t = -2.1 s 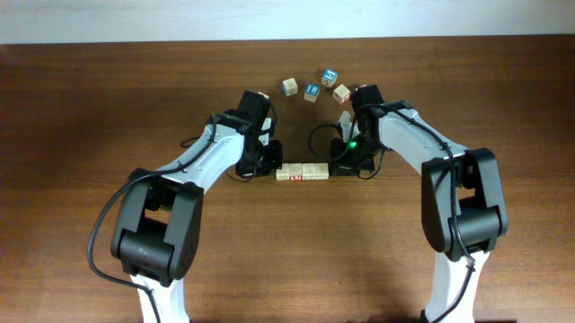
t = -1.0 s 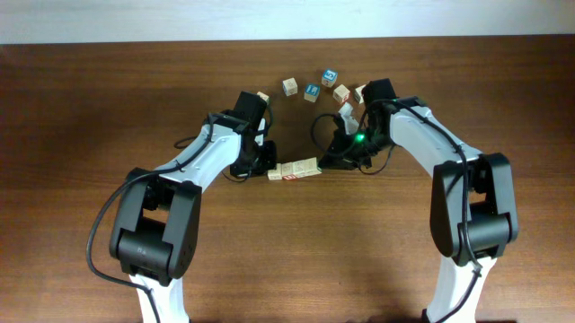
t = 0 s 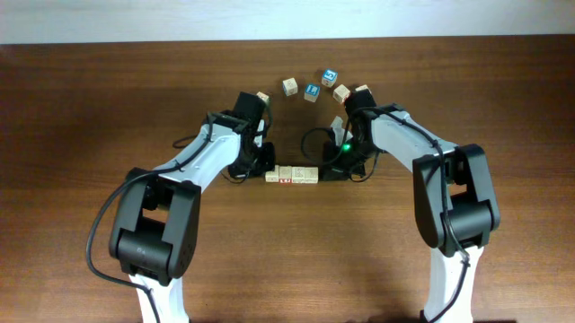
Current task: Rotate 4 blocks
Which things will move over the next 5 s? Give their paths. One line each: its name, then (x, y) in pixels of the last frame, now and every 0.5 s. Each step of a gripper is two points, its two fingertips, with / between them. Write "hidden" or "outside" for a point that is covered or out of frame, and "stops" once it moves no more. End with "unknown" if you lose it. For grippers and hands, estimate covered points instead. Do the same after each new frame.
wooden block with red face: (285, 174) (285, 177) (285, 179) (288, 179) (289, 179) (286, 178) (284, 177) (282, 176) (276, 174) (271, 173) (265, 171)
plain wooden letter block: (298, 175) (298, 177) (298, 179) (301, 179) (303, 179) (300, 179) (298, 178) (296, 177) (287, 173) (278, 170) (269, 166)
wooden block with green face: (311, 175) (311, 177) (311, 179) (315, 179) (316, 180) (313, 180) (311, 179) (309, 177) (297, 171) (284, 165) (272, 160)
robot's left gripper: (266, 172)/(266, 172) (254, 175)/(259, 175) (253, 176)/(253, 176) (268, 179)/(268, 179) (269, 175)/(269, 175) (268, 176)/(268, 176) (266, 175)/(266, 175) (264, 175)/(264, 175) (253, 174)/(253, 174) (250, 174)/(250, 174) (255, 175)/(255, 175)
robot's right gripper: (319, 178)/(319, 178) (314, 181)/(322, 184) (348, 181)/(349, 181) (340, 180)/(340, 180) (338, 180)/(338, 180) (322, 180)/(323, 180) (319, 180)/(319, 180) (317, 178)/(317, 178) (302, 167)/(302, 167) (289, 162)/(289, 162) (271, 160)/(271, 160)

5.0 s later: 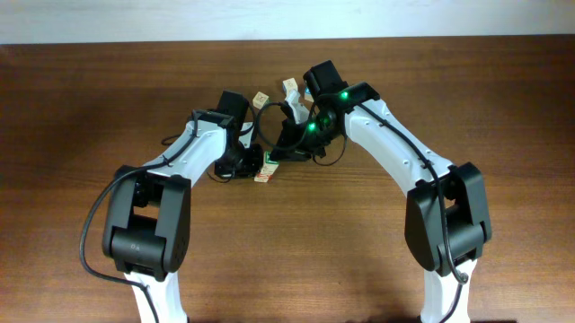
wooden block with green face: (272, 160) (264, 159) (259, 159) stops
robot's left gripper: (255, 175)/(255, 175) (241, 171)/(241, 171) (230, 169)/(230, 169) (230, 169)/(230, 169) (230, 169)/(230, 169) (201, 119)/(201, 119) (139, 109)/(196, 120) stops
robot's right gripper: (271, 160)/(271, 160) (262, 164)/(262, 164) (258, 159)/(258, 159) (259, 158)/(259, 158) (261, 155)/(261, 155) (359, 53)/(380, 52) (404, 43)/(468, 38) (401, 8)/outside (402, 77)/(462, 63) (407, 192)/(456, 189) (401, 199)/(447, 195)

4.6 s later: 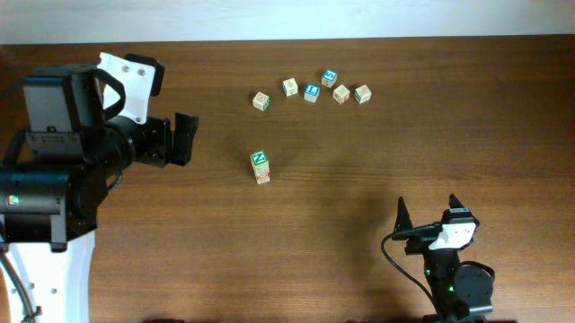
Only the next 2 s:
robot's left gripper: (138, 109)/(196, 121) (138, 109)/(196, 121) (122, 146)/(182, 156) (145, 199)/(195, 206) (145, 199)/(195, 206)

